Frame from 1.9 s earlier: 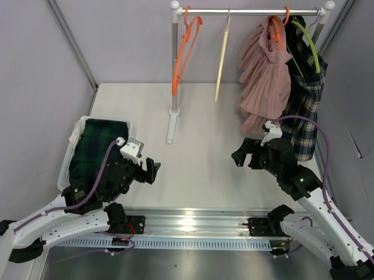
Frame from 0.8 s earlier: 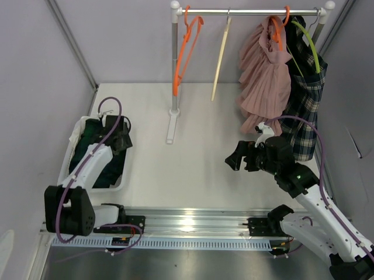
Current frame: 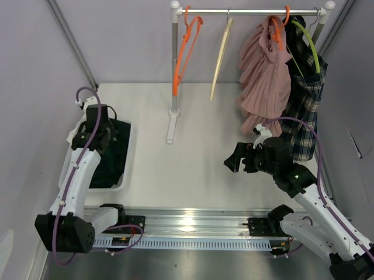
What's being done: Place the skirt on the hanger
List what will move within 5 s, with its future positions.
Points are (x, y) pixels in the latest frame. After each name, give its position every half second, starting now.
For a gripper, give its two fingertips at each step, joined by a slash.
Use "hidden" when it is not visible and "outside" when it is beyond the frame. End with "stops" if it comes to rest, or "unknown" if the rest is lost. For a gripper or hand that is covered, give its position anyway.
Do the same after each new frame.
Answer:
dark green plaid skirt: (102, 153) (129, 147) (160, 139) (182, 144) (189, 166) (189, 166) (189, 166) (195, 164) (201, 163) (203, 163) (201, 160)
robot's left gripper: (107, 131)/(107, 131) (103, 100)/(103, 100) (133, 91)/(133, 91) (177, 107)/(177, 107) (182, 164)/(182, 164) (184, 169)/(184, 169) (186, 167)/(186, 167) (177, 166)/(183, 167) (182, 184)/(189, 186) (181, 190)/(187, 191) (168, 156)/(168, 156)
robot's right gripper: (225, 162)/(242, 161) (222, 162)/(239, 161) (221, 160)/(238, 159) (223, 155)/(240, 155) (229, 158)/(248, 160) (222, 173)/(239, 174) (214, 177)/(231, 177) (237, 160)/(237, 160) (242, 157)/(242, 157) (245, 156)/(245, 156) (251, 142)/(251, 142)

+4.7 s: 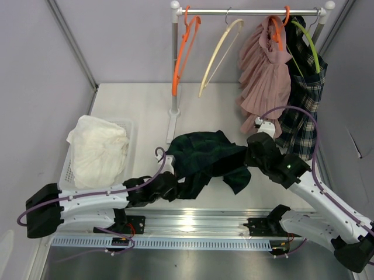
dark green plaid skirt: (205, 163) (199, 158) (199, 157) (198, 167) stops
robot's left gripper: (181, 187)/(181, 187) (161, 143)/(161, 143) (159, 139)/(159, 139) (170, 163)/(170, 163) (173, 162)/(174, 162) (173, 163)/(174, 163) stops
robot's right gripper: (247, 154)/(247, 154) (253, 136)/(253, 136) (251, 138)/(251, 138) (245, 163)/(246, 163) (235, 151)/(252, 152) (220, 93)/(237, 96) (196, 52)/(217, 56) (192, 59)/(213, 62) (206, 66)/(219, 68) (223, 61)/(234, 62) (228, 57)/(230, 57)

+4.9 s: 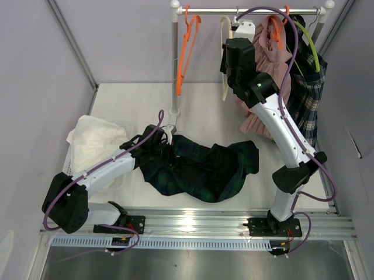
cream hanger: (227, 54) (229, 52) (231, 52) (234, 52) (241, 56) (243, 86) (239, 142) (232, 154) (225, 161) (222, 161) (222, 158)
robot's left gripper: (175, 164)/(176, 164) (175, 164)/(176, 164) (175, 164)/(176, 164) (175, 163)/(176, 164) (175, 163)/(176, 164) (176, 161)/(176, 161) (173, 155)/(173, 155) (172, 149)/(173, 149) (171, 149)/(172, 149) (171, 144)/(173, 144) (168, 159)/(178, 162)
robot's right gripper: (228, 57)/(231, 57) (227, 55)/(230, 55) (239, 50)/(242, 50) (241, 52)/(243, 52) (252, 55)/(255, 55) (255, 89)/(257, 89) (255, 143)/(257, 142) (246, 162)/(248, 161) (238, 159)/(239, 158) (230, 158)/(232, 156) (231, 154)/(233, 152)

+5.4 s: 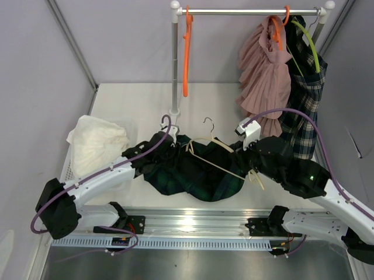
cream hanger: (222, 157) (222, 156) (222, 154) (219, 155) (215, 158) (211, 161) (208, 163) (206, 162) stops
robot's left gripper: (170, 159)/(179, 161) (175, 160)/(176, 161) (178, 149)/(178, 149) (175, 148)/(175, 148) (177, 149)/(177, 149) (178, 152)/(178, 152) (175, 152)/(183, 155) (181, 145)/(190, 149) (189, 142)/(199, 146) (194, 142)/(200, 144) (197, 142)/(197, 142)
robot's right gripper: (230, 153)/(232, 152) (229, 152)/(231, 150) (229, 151)/(231, 149) (226, 152)/(228, 151) (221, 156)/(223, 154) (216, 160)/(218, 159) (215, 162)/(217, 161) (213, 161)/(214, 160) stops

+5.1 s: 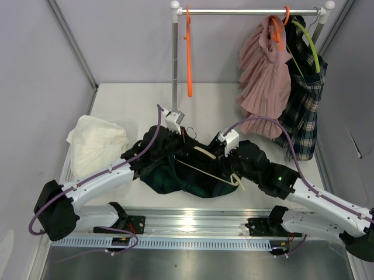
dark green plaid skirt: (196, 166) (196, 166) (196, 166) (196, 165) (190, 162) (187, 161) (185, 160) (184, 160) (184, 160) (185, 160) (187, 158)
cream hanger: (205, 161) (204, 161) (204, 161) (203, 161) (198, 156) (193, 150) (189, 147) (189, 147) (189, 147) (189, 144) (190, 139)
robot's left gripper: (197, 142)/(197, 142) (197, 142)/(197, 142) (198, 142)/(198, 142) (197, 142)/(197, 142) (192, 139)/(192, 139) (186, 133)/(186, 133) (181, 130)/(181, 130) (181, 130)/(181, 130) (181, 131)/(181, 131) (182, 127)/(182, 127) (187, 123)/(187, 123)
robot's right gripper: (212, 161)/(215, 158) (217, 155)/(233, 149) (228, 146)/(241, 145) (226, 158)/(237, 157) (237, 161)/(238, 161) (241, 163)/(241, 163) (242, 164)/(242, 164) (241, 160)/(241, 160) (239, 155)/(239, 155) (241, 144)/(241, 144) (244, 141)/(244, 141)

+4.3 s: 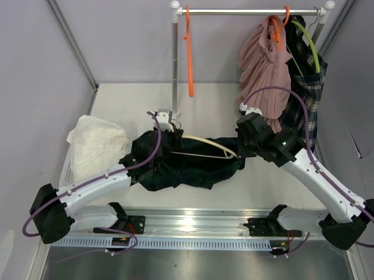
dark green plaid skirt: (185, 160) (187, 158) (188, 157) (187, 157) (187, 157) (190, 154) (195, 151) (201, 150) (208, 159) stops
cream hanger: (189, 145) (190, 140) (189, 138) (185, 142) (181, 142) (179, 138) (177, 131) (177, 123) (186, 134) (188, 132) (191, 130)
robot's left gripper: (182, 130)/(182, 130) (185, 122)/(185, 122) (185, 122)/(185, 122) (182, 130)/(182, 130) (175, 126)/(175, 126) (172, 124)/(172, 124) (175, 117)/(175, 117) (185, 108)/(185, 108) (190, 118)/(190, 118) (187, 109)/(187, 109) (192, 111)/(192, 111)
robot's right gripper: (239, 149)/(239, 149) (243, 141)/(243, 141) (243, 140)/(243, 140) (243, 143)/(243, 143) (238, 143)/(238, 143) (229, 130)/(229, 130) (225, 120)/(225, 120) (229, 118)/(229, 118) (235, 116)/(235, 116) (234, 117)/(234, 117) (237, 125)/(237, 125)

